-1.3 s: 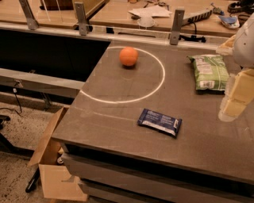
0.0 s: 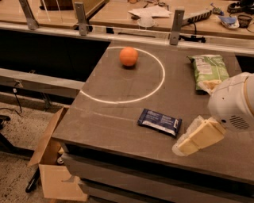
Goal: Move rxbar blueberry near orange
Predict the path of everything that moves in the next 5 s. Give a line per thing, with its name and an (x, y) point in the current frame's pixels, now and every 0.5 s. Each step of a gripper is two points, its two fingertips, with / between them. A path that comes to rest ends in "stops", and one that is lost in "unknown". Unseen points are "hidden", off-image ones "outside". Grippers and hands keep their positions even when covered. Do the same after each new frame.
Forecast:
dark blue RXBAR snack bar: (160, 123) (160, 123) (160, 123) (160, 123) (160, 123) (160, 123) (160, 123) (160, 123) (162, 107) (165, 86) (161, 78)
robot gripper with cream fingers: (176, 151)/(200, 84) (174, 149)/(200, 84) (167, 148)/(192, 88) (159, 147)/(182, 94) (155, 148)/(177, 98) (151, 146)/(171, 104) (152, 135)/(166, 109) (154, 127)/(163, 111) (157, 109)/(166, 96) (160, 87)/(171, 77) (156, 79)/(167, 69)

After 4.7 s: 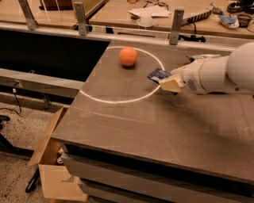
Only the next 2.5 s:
dark blue RXBAR snack bar: (165, 81) (159, 76) (156, 71) (154, 69) (152, 71) (152, 71)
robot gripper with cream fingers: (160, 82)/(171, 73) (153, 77)/(164, 68) (150, 72)/(160, 64) (147, 70)/(159, 61) (142, 72)/(161, 58) (145, 73)/(172, 54)

